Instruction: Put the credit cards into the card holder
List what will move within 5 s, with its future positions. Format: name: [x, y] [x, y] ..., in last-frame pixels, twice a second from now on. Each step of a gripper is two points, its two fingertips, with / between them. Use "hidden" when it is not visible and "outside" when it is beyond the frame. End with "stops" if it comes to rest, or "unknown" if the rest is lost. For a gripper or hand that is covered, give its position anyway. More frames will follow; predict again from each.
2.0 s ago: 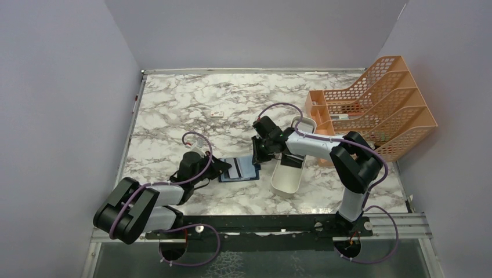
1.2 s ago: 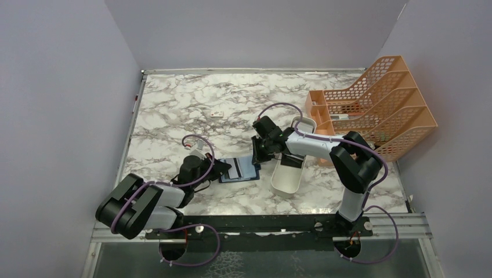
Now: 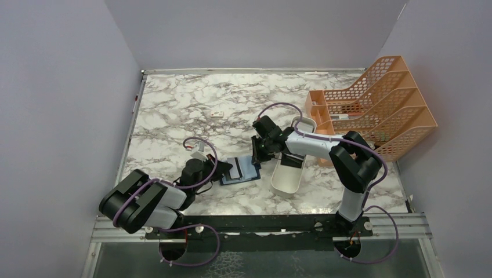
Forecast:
robot's left gripper: [232, 164]/[232, 164] [232, 165]/[232, 165] [232, 165]/[232, 165] [232, 166]/[232, 166] [234, 168]/[234, 168] [233, 168]/[233, 168] [234, 168]/[234, 168] [236, 167]/[236, 167] [234, 166]/[238, 164] [237, 166]/[241, 164] [238, 168]/[243, 166]

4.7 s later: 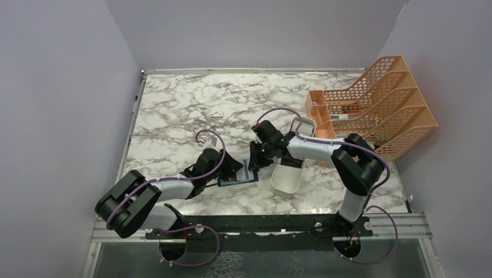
robot's left gripper: [237, 168]/[242, 165] [239, 170]/[244, 167] [242, 169]/[244, 168] [242, 170]/[247, 168] [245, 172]/[250, 170] [245, 168]/[249, 166] [237, 159]/[239, 158] [236, 164]/[236, 164] [243, 166]/[243, 166] [242, 167]/[244, 167] [225, 164]/[230, 162]
robot's right gripper: [249, 169]/[252, 169] [249, 169]/[252, 169] [255, 161]/[258, 161] [260, 165]/[264, 165] [259, 169]/[261, 168] [255, 167]/[258, 167] [254, 162]/[258, 161] [258, 165]/[262, 165] [259, 166]/[262, 165] [260, 164]/[264, 164] [253, 158]/[257, 157]

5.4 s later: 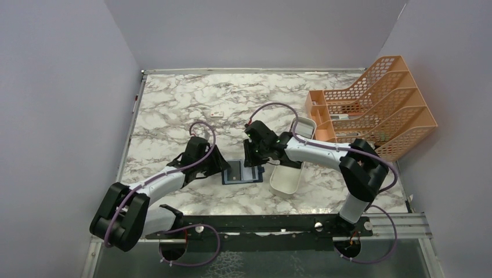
blue card holder: [242, 171] [252, 172] [255, 171] [257, 171] [259, 170] [259, 170] [261, 170] [264, 170] [263, 170] [255, 167] [248, 165]
grey card with black stripe: [248, 170] [258, 171] [261, 170] [262, 171] [263, 171] [264, 171] [266, 171] [266, 171] [265, 171] [259, 170] [251, 168]
robot's left gripper: [223, 169]/[230, 166] [234, 167]/[237, 166] [236, 165]/[240, 163] [242, 164]/[242, 164] [243, 164]/[244, 164] [242, 165]/[245, 164] [244, 163]/[245, 163] [251, 165]/[254, 165] [251, 165]/[252, 165] [240, 160]/[240, 160] [236, 162]/[239, 162]
robot's right gripper: [246, 165]/[250, 164] [248, 170]/[251, 169] [248, 170]/[251, 169] [249, 170]/[252, 169] [249, 163]/[253, 163] [254, 163]/[259, 162] [258, 162]/[262, 161] [261, 162]/[265, 161] [260, 162]/[263, 161] [253, 165]/[256, 165] [246, 164]/[249, 164]

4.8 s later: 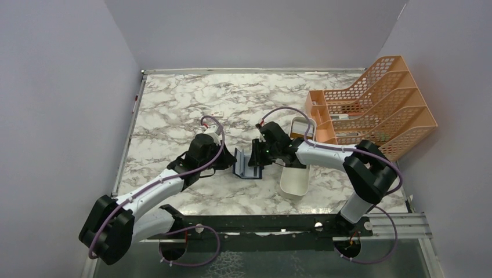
robot's left gripper: [236, 159]/[236, 159] [236, 162]/[242, 161] [238, 162]/[239, 162] [240, 163]/[240, 163] [242, 163]/[243, 163] [243, 163]/[243, 163] [237, 154]/[237, 154] [236, 159]/[236, 159] [229, 162]/[232, 161] [225, 164]/[230, 163] [225, 165]/[230, 163]
robot's right gripper: [249, 165]/[253, 164] [242, 165]/[245, 165] [244, 164]/[247, 164] [244, 160]/[247, 160] [243, 161]/[246, 160] [243, 161]/[246, 160] [251, 152]/[257, 151] [270, 145]/[278, 142] [288, 144]/[294, 138] [299, 151]/[306, 141] [298, 153]/[303, 142]

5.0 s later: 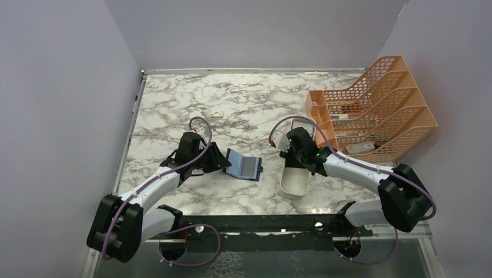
grey card with black stripe: hidden hidden hidden hidden hidden [298, 148] [298, 146] [298, 144] [299, 136] [289, 125] [260, 146]
robot's left gripper: [226, 165]/[230, 164] [227, 166]/[231, 164] [227, 165]/[232, 164] [227, 165]/[232, 163] [227, 165]/[232, 163] [227, 165]/[232, 163] [227, 165]/[232, 163] [228, 164]/[231, 163] [230, 164]/[230, 164] [231, 163]/[232, 162] [215, 155]/[222, 152]
robot's right gripper: [297, 152]/[302, 141] [297, 144]/[302, 134] [298, 139]/[304, 131] [299, 138]/[305, 129] [299, 136]/[304, 127] [300, 132]/[305, 126] [301, 131]/[304, 126] [302, 128]/[302, 128] [302, 121]/[302, 121] [291, 118]/[291, 118] [263, 144]/[263, 144]

